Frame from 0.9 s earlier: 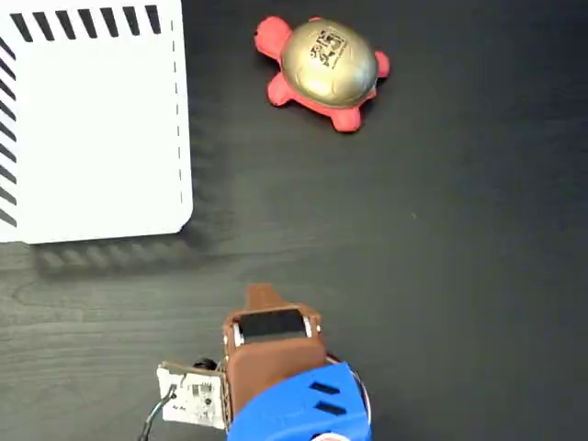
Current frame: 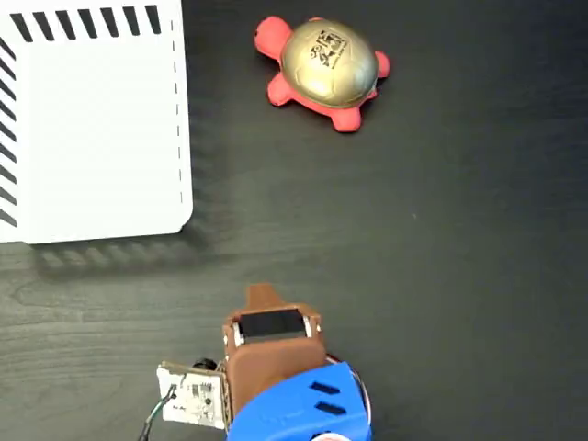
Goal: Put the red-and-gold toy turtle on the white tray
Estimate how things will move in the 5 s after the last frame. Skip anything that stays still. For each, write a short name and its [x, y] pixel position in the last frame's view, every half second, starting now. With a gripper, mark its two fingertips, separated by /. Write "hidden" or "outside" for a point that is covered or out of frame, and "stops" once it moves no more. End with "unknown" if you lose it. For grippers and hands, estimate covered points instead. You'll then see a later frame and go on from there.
brown robot gripper: [259, 285]/[263, 296] [250, 287]/[254, 299] [260, 233]/[264, 247] [291, 136]/[292, 160] [314, 63]/[308, 115] [324, 34]/[314, 113] [339, 21]/[326, 119] [340, 21]/[328, 114] [340, 23]/[329, 112] [336, 27]/[327, 111] [333, 32]/[324, 109]

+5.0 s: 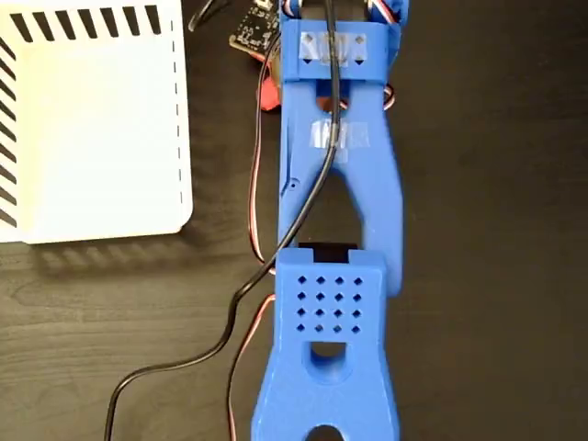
red-and-gold toy turtle: [312, 72] [325, 67] [322, 32] [187, 57] [70, 79] hidden hidden [88, 123] [97, 123] hidden [97, 123]
brown robot gripper: [333, 32]/[324, 109] [347, 26]/[338, 107] [339, 0]/[333, 74] [191, 21]/[205, 98] [63, 42]/[94, 122] [69, 64]/[99, 145] [70, 74]/[102, 165] [72, 83]/[106, 187] [66, 71]/[98, 177] [74, 10]/[90, 82] [196, 90]/[210, 147]

